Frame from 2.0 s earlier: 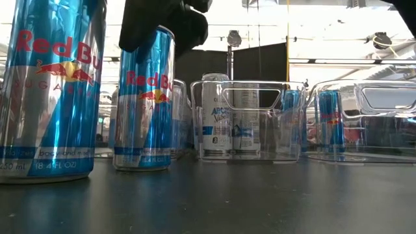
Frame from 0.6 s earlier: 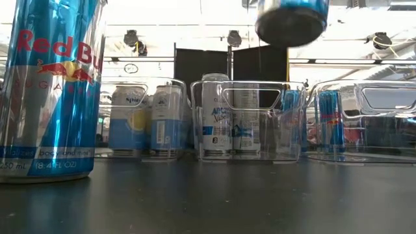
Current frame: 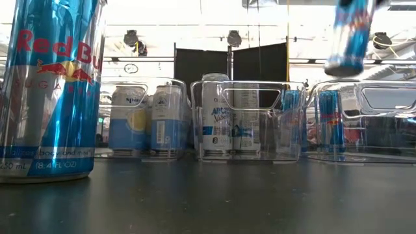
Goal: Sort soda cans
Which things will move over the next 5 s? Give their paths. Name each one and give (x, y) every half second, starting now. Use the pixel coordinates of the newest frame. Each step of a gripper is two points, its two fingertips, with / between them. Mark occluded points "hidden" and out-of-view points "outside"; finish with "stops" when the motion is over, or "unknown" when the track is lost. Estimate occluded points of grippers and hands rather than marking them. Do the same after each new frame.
blue Red Bull can: (351, 34) (350, 69) (349, 105) (347, 119) (346, 119) stops
right gripper: (344, 7)/(369, 10) (342, 47)/(364, 49) (340, 88)/(359, 88) (338, 105)/(356, 104) (335, 106)/(354, 105) (333, 106)/(354, 105) (332, 106)/(355, 105) (318, 55)/(343, 67) (307, 17)/(334, 40) outside outside

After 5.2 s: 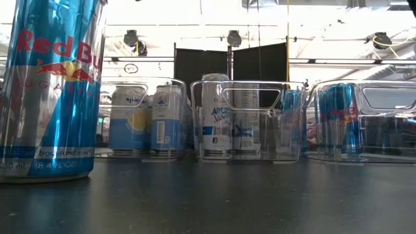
blue Red Bull can: (51, 86) (51, 86) (53, 86) (92, 73) (213, 24) (272, 35) (298, 74) (314, 106) (315, 118) (313, 118) (307, 119)
right gripper: outside (42, 0)/(88, 23) (43, 4)/(89, 50) (76, 14)/(118, 41) outside outside outside (297, 88)/(326, 86) (296, 101)/(326, 99) (293, 101)/(322, 99) (286, 98)/(315, 96)

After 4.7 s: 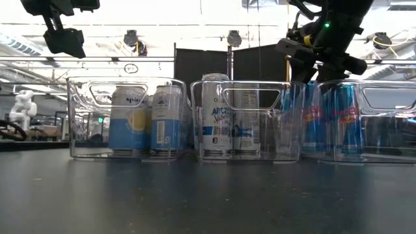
blue Red Bull can: (311, 118) (305, 119) stops
white Celsius can: hidden hidden hidden hidden hidden hidden hidden hidden (384, 9) (271, 3) (236, 17)
right gripper: (292, 101)/(322, 99) (281, 96)/(311, 95) (288, 46)/(313, 60) (320, 7)/(342, 32) outside outside outside outside outside outside (235, 0)/(249, 18)

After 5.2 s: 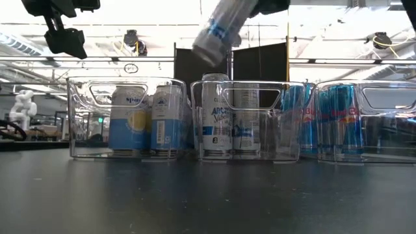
white Celsius can: (227, 25) (235, 67) (264, 107) (253, 115) stops
left gripper: (84, 58)/(94, 11) (84, 58)/(94, 11) (84, 58)/(94, 11) (84, 58)/(94, 11) (84, 58)/(94, 11) (86, 52)/(88, 9) (89, 38)/(73, 5) (92, 23)/(58, 1) (100, 32)/(67, 4) (110, 55)/(90, 30) (114, 66)/(101, 45)
right gripper: (235, 0)/(249, 18) (240, 47)/(256, 58) (263, 87)/(276, 91) (249, 97)/(268, 99) (246, 97)/(268, 98) (244, 96)/(269, 98) outside outside outside outside outside

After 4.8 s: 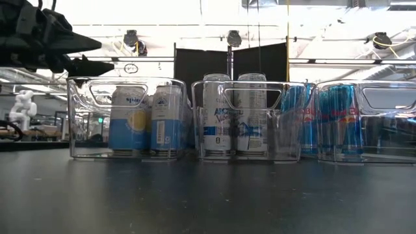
right gripper: outside (246, 0)/(258, 7) (250, 38)/(262, 55) (293, 29)/(286, 55) (329, 24)/(307, 55) (334, 32)/(314, 58) (338, 40)/(320, 62) stops

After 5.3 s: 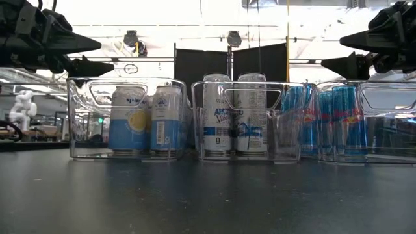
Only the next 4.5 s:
left gripper: (114, 67)/(101, 45) (115, 66)/(103, 47) (111, 70)/(111, 55) (109, 73)/(116, 61) stops

